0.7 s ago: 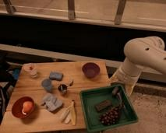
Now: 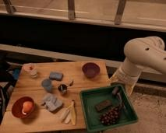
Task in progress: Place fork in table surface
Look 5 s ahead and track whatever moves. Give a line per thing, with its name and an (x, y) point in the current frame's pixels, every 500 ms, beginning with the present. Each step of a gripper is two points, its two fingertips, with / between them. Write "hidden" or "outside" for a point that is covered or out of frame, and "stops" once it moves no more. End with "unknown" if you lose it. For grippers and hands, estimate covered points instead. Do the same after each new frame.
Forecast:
robot's right gripper: (112, 82)/(131, 95) (112, 82)/(131, 95) (112, 82)/(131, 95) (112, 83)/(131, 95) (99, 80)/(119, 91) (74, 81)/(94, 87) (73, 81)/(93, 87) (70, 81)/(88, 86) (66, 80)/(83, 84) (61, 78)/(77, 83) (61, 79)/(78, 83)

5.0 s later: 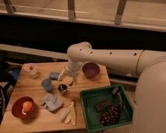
metal fork: (67, 87) (67, 87) (67, 87) (67, 87) (65, 86) (63, 82) (63, 76) (65, 76) (67, 80) (67, 82) (67, 83)
robot's right gripper: (61, 79)/(78, 83) (61, 79)/(77, 83) (65, 80)/(80, 84) (65, 83)/(77, 87) (68, 85)/(70, 85) (67, 81)/(68, 81) (68, 73)/(69, 73) (71, 74)/(72, 75) (69, 79)/(75, 82) (66, 77)/(79, 85) (64, 78)/(78, 86)

